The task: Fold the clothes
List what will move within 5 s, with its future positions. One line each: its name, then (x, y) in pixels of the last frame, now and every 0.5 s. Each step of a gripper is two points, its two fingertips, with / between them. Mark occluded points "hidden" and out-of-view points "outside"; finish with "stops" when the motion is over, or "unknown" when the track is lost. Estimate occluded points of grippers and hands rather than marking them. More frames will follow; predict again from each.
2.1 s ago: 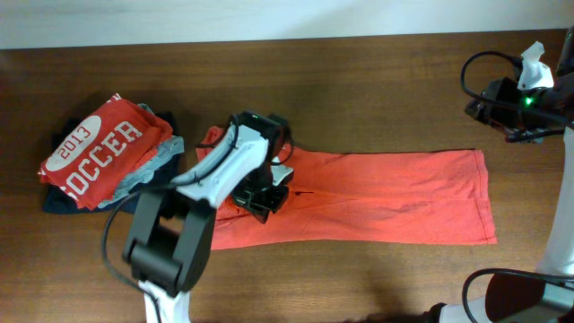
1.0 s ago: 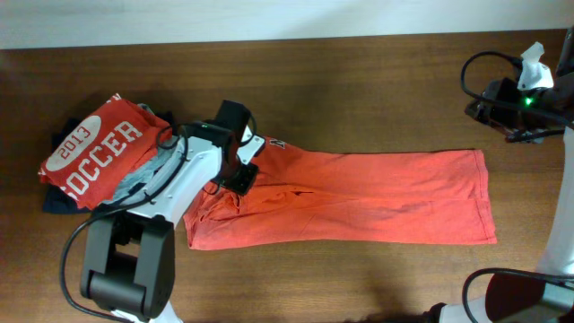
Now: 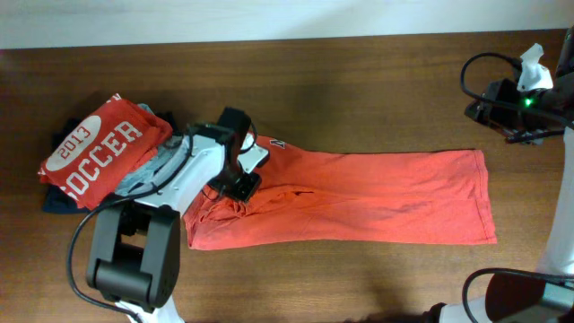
red soccer T-shirt: (338, 194) (338, 194) (338, 194) (338, 194) (333, 195) (325, 196) (318, 196) (318, 196) (318, 196) (321, 195) (325, 192)
robot's left gripper: (244, 195)/(244, 195) (273, 192)/(273, 192) (276, 207)/(288, 213) (228, 158)/(239, 161) (219, 161)/(228, 162) (205, 171)/(205, 171) (201, 171)/(204, 171) (201, 171)/(205, 171) (203, 171)/(207, 171) (203, 172)/(207, 172) (196, 176)/(197, 176)
robot's right gripper: (465, 111)/(486, 121) (465, 110)/(486, 121) (465, 110)/(486, 120) (464, 109)/(486, 120) (456, 113)/(476, 124) (455, 121)/(476, 132) (453, 138)/(478, 150) (463, 148)/(486, 157) (451, 155)/(473, 162) (460, 156)/(460, 156) (468, 150)/(468, 150)

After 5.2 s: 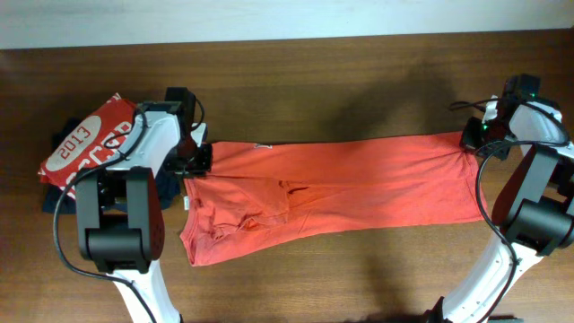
red soccer T-shirt: (326, 191) (326, 191) (326, 191) (326, 191) (326, 191) (326, 191) (337, 189) (362, 184) (388, 179) (362, 186) (346, 189)
robot's left gripper: (192, 175)/(202, 175) (181, 129)/(195, 128) (170, 108)/(198, 107) (170, 109)/(199, 107) (170, 108)/(199, 106) (170, 109)/(199, 108) (171, 112)/(199, 110) (170, 114)/(199, 112) (131, 70)/(165, 68) stops
robot's right gripper: (467, 151)/(468, 151) (467, 136)/(487, 155) (485, 149)/(510, 171) (468, 163)/(492, 181) (448, 165)/(472, 179) (457, 170)/(471, 181) (464, 184)/(464, 184) (527, 155)/(528, 155) (508, 107)/(509, 107) (368, 138)/(369, 137) (316, 176)/(316, 176)

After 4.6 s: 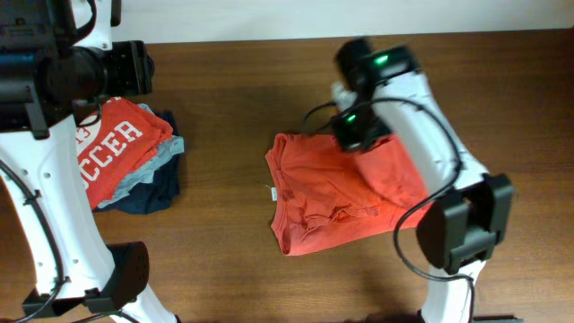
red soccer T-shirt: (354, 188) (344, 189) (344, 189) (344, 189) (344, 189) (344, 189) (344, 189) (344, 189) (344, 189) (344, 189) (339, 187)
robot's left gripper: (126, 72)/(163, 70) (126, 72)/(163, 70) (126, 72)/(163, 70) (126, 72)/(163, 70) (125, 72)/(164, 70) (125, 71)/(164, 69) (157, 79)/(190, 78) (248, 137)/(267, 141) (270, 145)/(287, 152) (282, 162)/(282, 162) (275, 146)/(275, 146)
robot's right gripper: (352, 148)/(353, 148) (315, 180)/(316, 179) (305, 180)/(306, 180) (276, 190)/(289, 188) (353, 173)/(368, 173) (329, 232)/(340, 231) (332, 171)/(351, 168) (372, 174)/(395, 177) (370, 179)/(392, 183) (370, 179)/(392, 182) (372, 202)/(386, 204)

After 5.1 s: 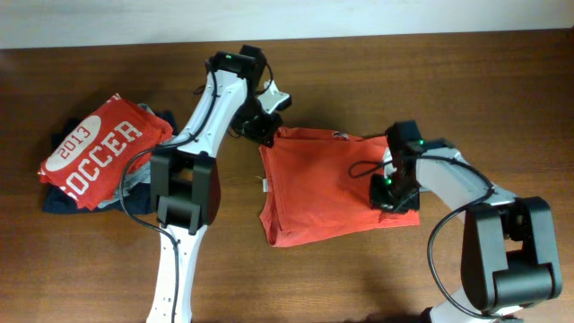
red soccer T-shirt: (336, 187) (336, 187) (336, 187) (336, 187) (335, 187) (344, 186) (369, 185) (387, 185) (378, 190) (369, 193) (355, 196)
robot's left gripper: (271, 144)/(271, 144) (260, 143)/(268, 145) (246, 112)/(261, 115) (185, 73)/(209, 76) (139, 91)/(169, 92) (121, 96)/(153, 95) stops
robot's right gripper: (373, 207)/(383, 209) (381, 217)/(383, 218) (390, 166)/(418, 174) (417, 172)/(442, 187) (390, 174)/(411, 184) (393, 192)/(394, 192) (441, 147)/(444, 147) (386, 162)/(389, 162) (369, 174)/(370, 174) (374, 171)/(375, 171) (343, 189)/(345, 189)

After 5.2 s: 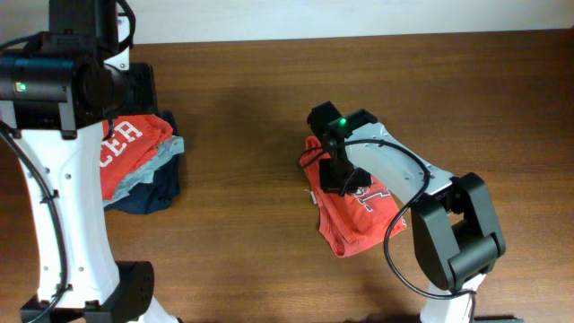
red soccer T-shirt: (353, 197) (340, 203) (305, 207) (305, 207) (305, 207) (305, 207) (305, 207) (305, 207) (292, 205) stops
robot's left gripper: (119, 97)/(156, 95) (119, 97)/(156, 95) (119, 97)/(156, 95) (119, 97)/(156, 95) (119, 97)/(156, 95) (125, 97)/(168, 95) (236, 122)/(238, 123) (275, 176)/(276, 176) (257, 190)/(257, 190) (249, 163)/(253, 164) (248, 160)/(255, 162)
robot's right gripper: (341, 191)/(343, 191) (347, 174)/(349, 174) (308, 184)/(312, 183) (288, 205)/(300, 202) (259, 221)/(276, 213) (277, 192)/(296, 186) (335, 191)/(336, 191) (325, 233)/(325, 233) (343, 246)/(343, 246) (308, 219)/(308, 219) (299, 241)/(300, 241)

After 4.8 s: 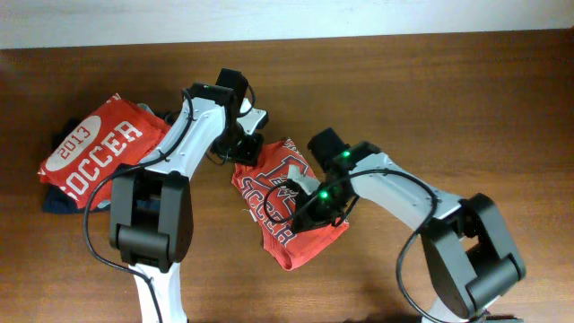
robot's left gripper: (248, 162)/(255, 163) (248, 161)/(255, 163) (222, 136)/(250, 137) (219, 125)/(251, 126) (209, 150)/(238, 148) (229, 182)/(252, 175) (242, 213)/(264, 200) (242, 227)/(266, 207) (264, 230)/(284, 208) (264, 233)/(284, 215) (248, 220)/(273, 208)
robot's right gripper: (293, 230)/(294, 230) (309, 254)/(309, 254) (304, 196)/(319, 190) (321, 215)/(327, 214) (318, 214)/(328, 213) (309, 199)/(330, 196) (308, 196)/(329, 193) (306, 195)/(329, 192) (317, 202)/(318, 202) (315, 211)/(316, 211) (311, 208)/(311, 209)

